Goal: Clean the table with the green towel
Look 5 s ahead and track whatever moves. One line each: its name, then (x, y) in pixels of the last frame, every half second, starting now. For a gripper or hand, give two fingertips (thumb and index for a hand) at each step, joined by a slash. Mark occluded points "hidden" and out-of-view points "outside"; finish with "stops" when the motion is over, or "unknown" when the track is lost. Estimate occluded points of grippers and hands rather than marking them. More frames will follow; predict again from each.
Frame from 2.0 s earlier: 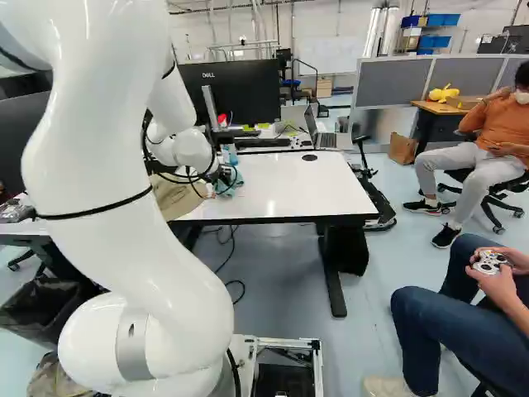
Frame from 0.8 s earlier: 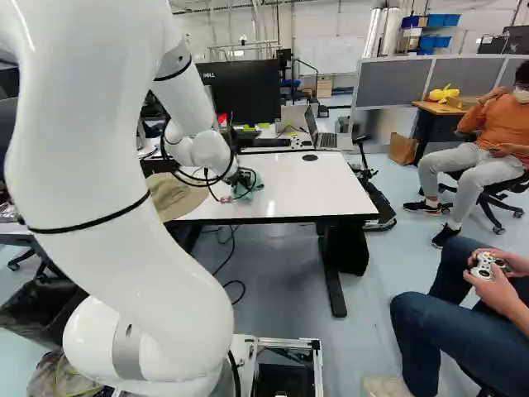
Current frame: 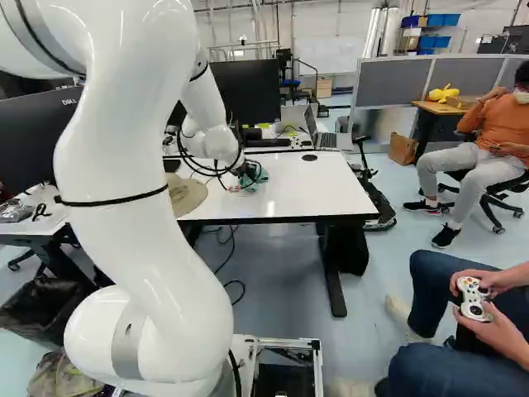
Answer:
green towel: (252, 178) (250, 177) (246, 180) (241, 184) (235, 187) (226, 189) (229, 182) (233, 175) (234, 168) stops
operator's left hand: (484, 304)/(454, 309) (475, 320)/(441, 328) (476, 314)/(444, 324) (483, 295)/(450, 304) (484, 280)/(450, 285) (481, 277)/(450, 284) (478, 277)/(450, 287) (474, 278)/(450, 290) (478, 278)/(451, 290) stops
operator's right hand: (480, 285)/(454, 294) (465, 302)/(438, 311) (469, 299)/(441, 309) (476, 281)/(451, 288) (479, 268)/(455, 275) (479, 265)/(455, 273) (475, 265)/(453, 273) stops
robot's right gripper: (249, 181)/(255, 181) (248, 177)/(254, 178) (242, 181)/(249, 181) (237, 186)/(244, 186) (231, 189)/(238, 189) (222, 192)/(229, 192) (219, 193)/(227, 193) (229, 178)/(237, 179) (235, 167)/(242, 168) (232, 166)/(239, 166) (232, 171)/(239, 171)

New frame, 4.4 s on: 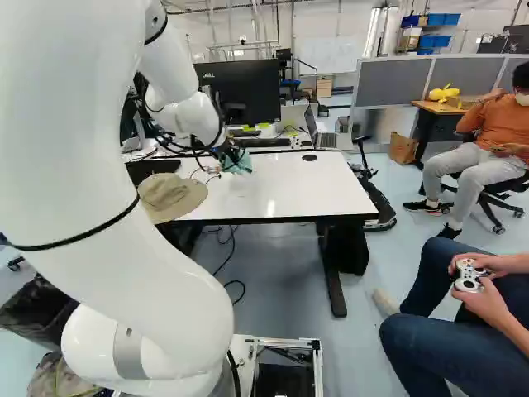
green towel: (236, 163) (236, 166) (237, 168) (237, 171) (238, 175) (238, 179) (237, 181) (235, 181) (229, 181) (221, 186) (218, 191)
operator's left hand: (481, 279)/(452, 290) (481, 279)/(452, 290) (480, 279)/(452, 290) (479, 279)/(451, 289) (475, 277)/(445, 285) (474, 277)/(443, 284) (475, 276)/(444, 283) (479, 275)/(446, 282) stops
robot's right gripper: (232, 164)/(239, 165) (232, 171)/(239, 171) (234, 171)/(240, 171) (235, 173)/(241, 173) (235, 179)/(241, 179) (234, 183)/(241, 183) (234, 184)/(241, 185) (234, 184)/(240, 184) (226, 183)/(232, 184) (217, 189)/(224, 189) (213, 196)/(220, 196)

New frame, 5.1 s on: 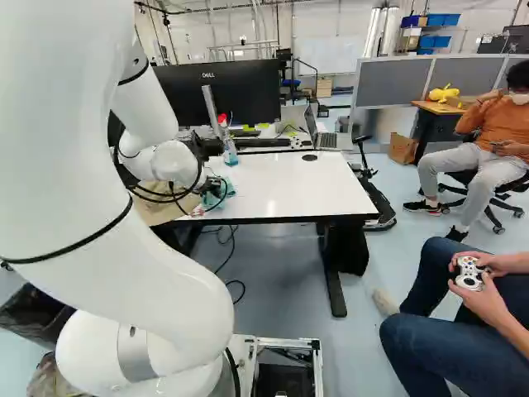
green towel: (217, 192) (229, 191) (241, 190) (248, 185) (240, 182) (236, 183) (235, 187) (234, 191) (241, 191) (252, 189) (250, 182)
robot's right gripper: (214, 197)/(221, 197) (225, 198)/(232, 198) (238, 194)/(245, 195) (244, 188)/(251, 188) (237, 184)/(244, 184) (226, 186)/(233, 186) (221, 192)/(228, 192) (226, 197)/(233, 197) (238, 197)/(245, 198) (248, 192)/(254, 192) (246, 185)/(253, 186)

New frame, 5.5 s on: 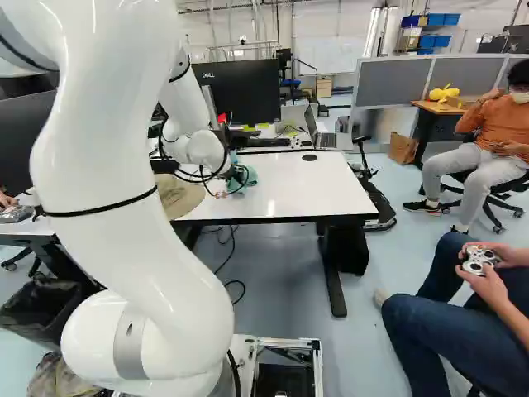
green towel: (241, 179) (230, 180) (228, 178) (226, 175) (224, 181) (219, 190) (217, 192) (219, 189) (223, 185) (231, 176) (233, 175)
operator's left hand: (485, 265)/(456, 268) (492, 259)/(460, 263) (491, 260)/(460, 267) (485, 253)/(452, 258) (465, 241)/(434, 247) (459, 240)/(430, 247) (470, 246)/(440, 254) (482, 256)/(454, 265) (498, 269)/(471, 279) (524, 288)/(493, 298) (522, 291)/(493, 299)
operator's right hand: (482, 247)/(460, 256) (488, 245)/(469, 252) (489, 251)/(470, 255) (483, 244)/(462, 246) (462, 232)/(443, 236) (456, 232)/(436, 236) (465, 237)/(443, 242) (478, 245)/(455, 251) (493, 256)/(469, 262) (517, 273)/(490, 278) (519, 275)/(491, 279)
robot's right gripper: (237, 183)/(244, 183) (226, 184)/(232, 184) (225, 180)/(231, 181) (222, 179)/(229, 179) (219, 185)/(226, 185) (214, 192)/(222, 192) (209, 197)/(217, 198) (209, 197)/(217, 197) (220, 186)/(228, 186) (227, 177)/(235, 178) (229, 178)/(236, 178)

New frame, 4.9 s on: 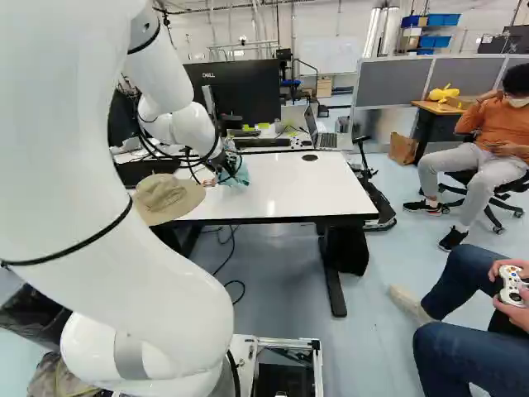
green towel: (233, 175) (233, 176) (233, 178) (232, 179) (232, 180) (232, 180) (232, 180) (229, 180) (226, 184) (234, 184) (237, 182)
operator's left hand: (522, 291)/(493, 299) (523, 290)/(491, 297) (525, 289)/(489, 295) (526, 289)/(487, 294) (526, 289)/(488, 293) (526, 288)/(488, 293) (524, 287)/(489, 292) (527, 294)/(490, 289) stops
robot's right gripper: (229, 177)/(236, 178) (227, 178)/(233, 178) (228, 181)/(235, 181) (228, 182)/(234, 182) (227, 185)/(234, 185) (227, 187)/(234, 187) (227, 187)/(234, 188) (225, 186)/(231, 186) (219, 190)/(226, 190) (230, 190)/(237, 190) (233, 185)/(239, 185)

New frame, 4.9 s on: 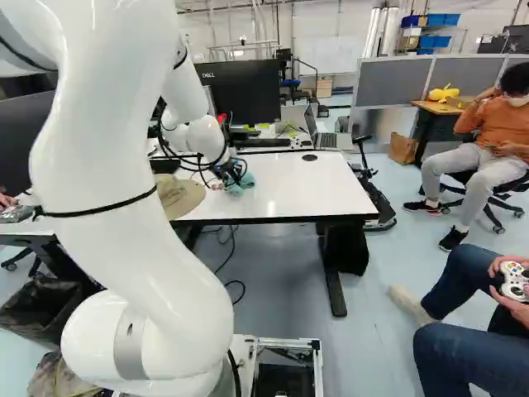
green towel: (239, 183) (231, 181) (234, 183) (234, 182) (233, 180) (230, 178) (227, 179) (222, 183) (218, 184) (232, 181) (247, 177)
operator's left hand: (526, 288)/(490, 287) (527, 295)/(491, 287) (527, 288)/(492, 292) (527, 290)/(491, 293) (527, 294)/(490, 299) (527, 312)/(500, 311) (527, 328)/(514, 322) (527, 332)/(519, 326) (527, 332)/(517, 328) (527, 328)/(514, 328) (527, 318)/(510, 316)
operator's right hand: (522, 265)/(492, 275) (522, 265)/(492, 275) (522, 270)/(492, 277) (523, 275)/(495, 281) (521, 281)/(493, 286) (523, 283)/(501, 298) (527, 285)/(514, 308) (527, 286)/(518, 311) (527, 287)/(507, 310) (527, 288)/(507, 312) (527, 280)/(506, 301)
robot's right gripper: (234, 185)/(241, 186) (225, 187)/(232, 187) (230, 190)/(237, 190) (231, 187)/(237, 188) (229, 182)/(236, 183) (226, 180)/(233, 180) (222, 182)/(230, 182) (218, 185)/(226, 186) (214, 187)/(222, 187) (227, 182)/(236, 183) (243, 179)/(251, 180)

